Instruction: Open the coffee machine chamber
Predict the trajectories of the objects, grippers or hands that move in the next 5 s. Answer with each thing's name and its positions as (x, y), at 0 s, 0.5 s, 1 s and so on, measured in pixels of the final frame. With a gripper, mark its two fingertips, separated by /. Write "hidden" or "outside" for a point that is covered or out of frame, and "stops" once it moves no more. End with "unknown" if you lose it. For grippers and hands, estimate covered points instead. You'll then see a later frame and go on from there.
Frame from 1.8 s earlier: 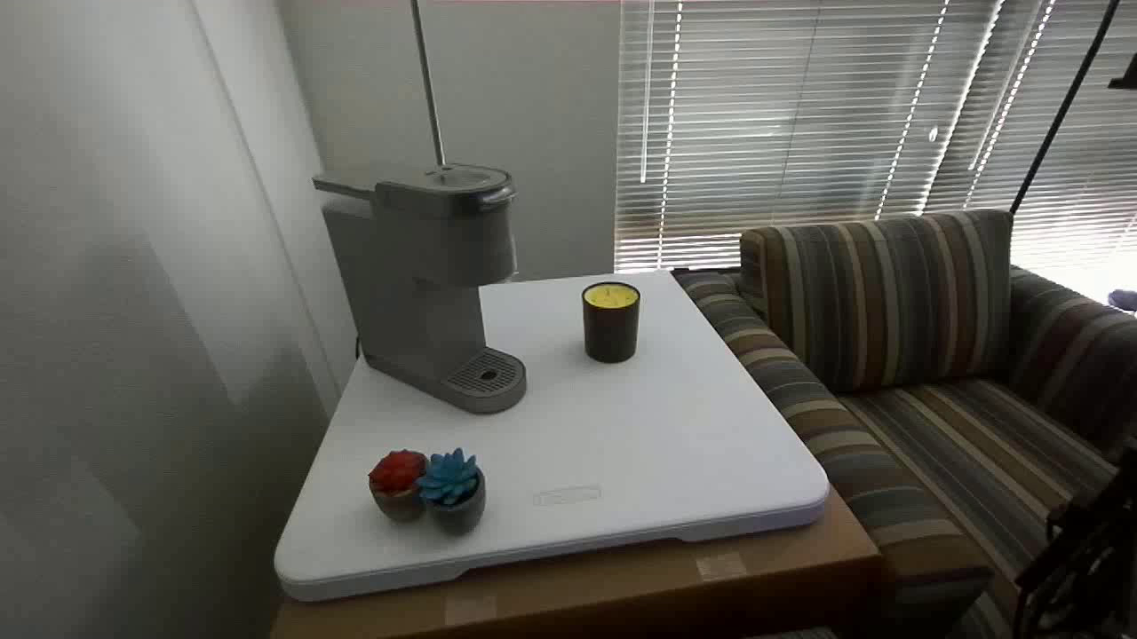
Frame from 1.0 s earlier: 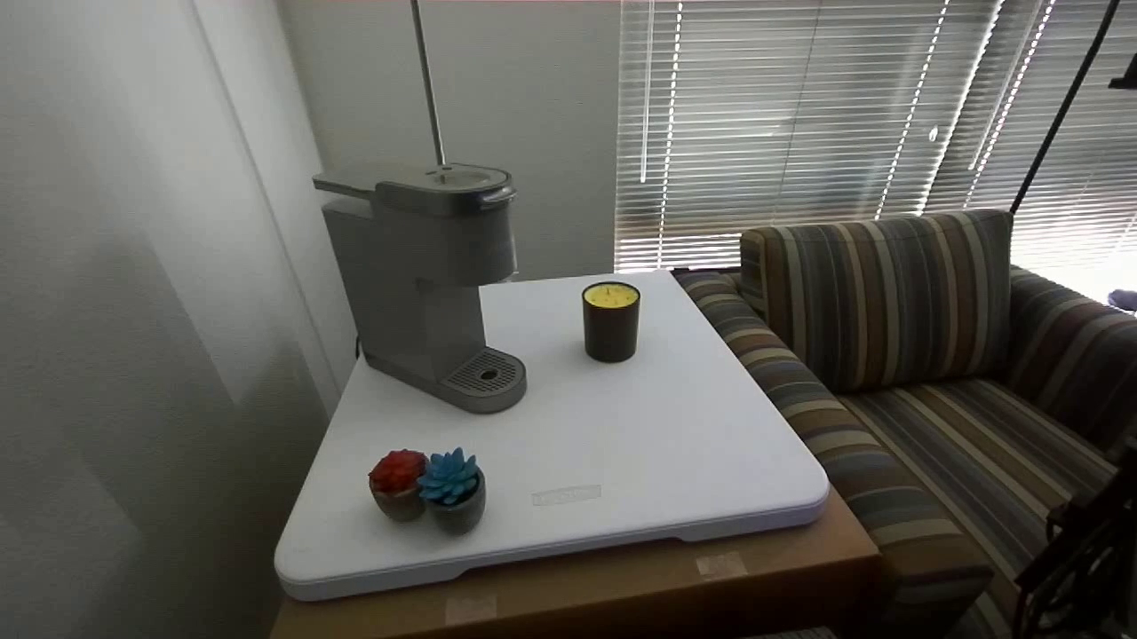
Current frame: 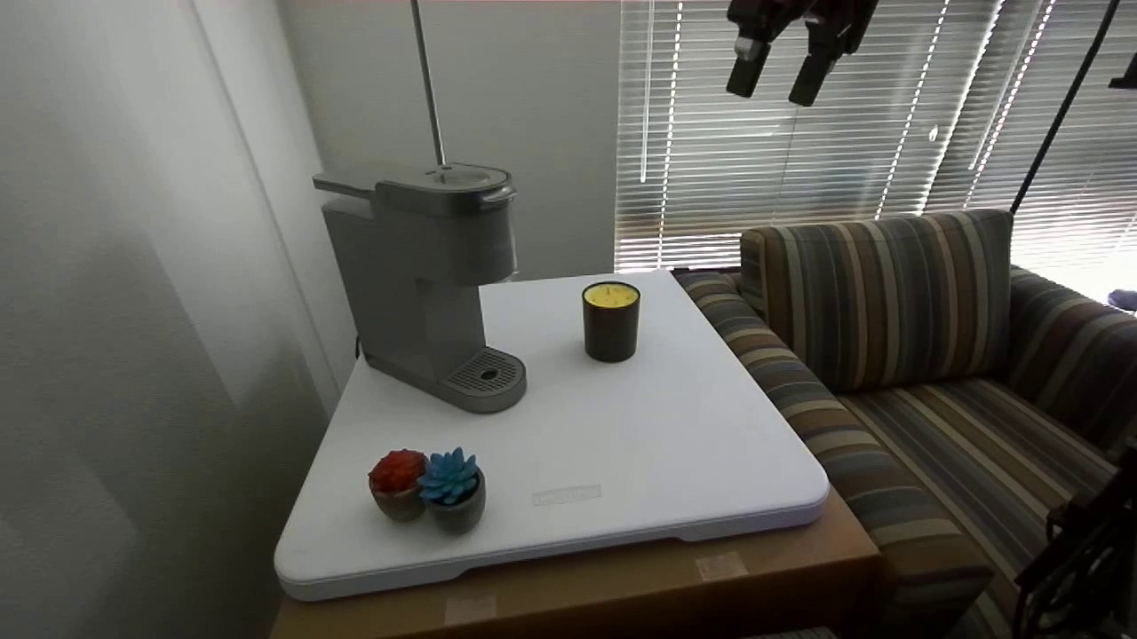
gripper: (792, 101)/(740, 95) (669, 162)/(601, 153) (682, 164)/(612, 160) (669, 206)/(590, 200) (604, 241)/(521, 221) (570, 237)/(516, 221) (535, 231)/(524, 227) (523, 223)/(522, 223) (516, 232)/(515, 231) (509, 203)/(508, 203) (496, 163)/(496, 163)

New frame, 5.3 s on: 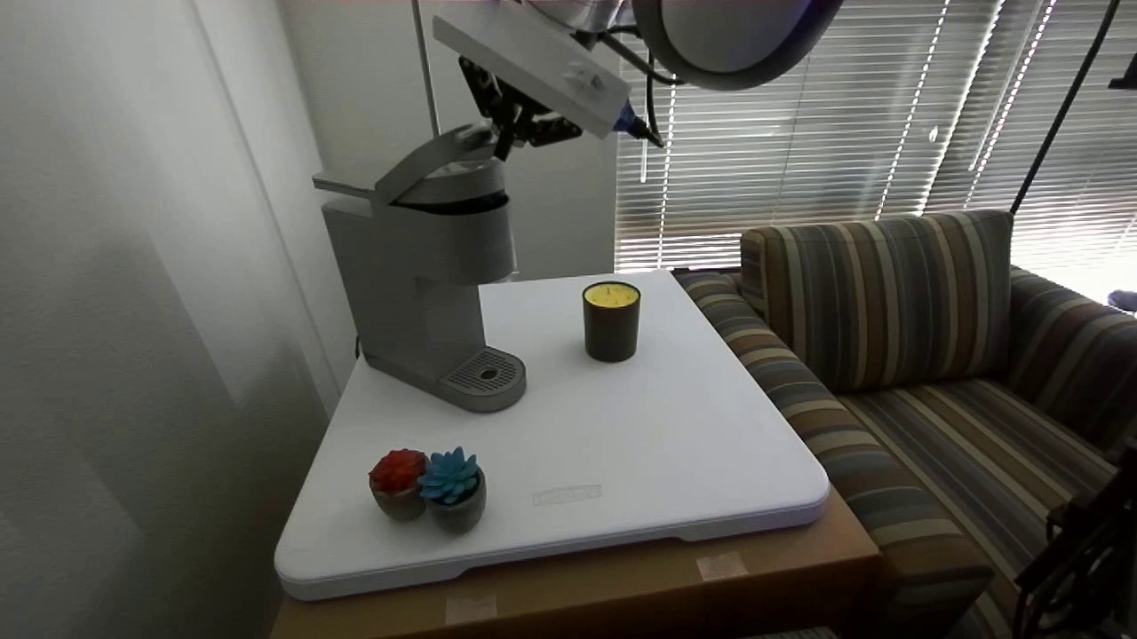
gray coffee machine lid with handle: (442, 170) (439, 163) (437, 156) (434, 151) (431, 146) (421, 138) (413, 134) stops
gray coffee machine: (421, 279) (421, 275) (419, 272) (417, 269) (415, 266) (408, 261) stops
gripper: (495, 153)/(494, 152) (485, 124)/(484, 124) (474, 107)/(473, 107) (475, 112)/(474, 111) (454, 83)/(453, 82) (428, 72)/(427, 72) (411, 66)/(410, 66) (376, 33)/(375, 33) outside outside outside

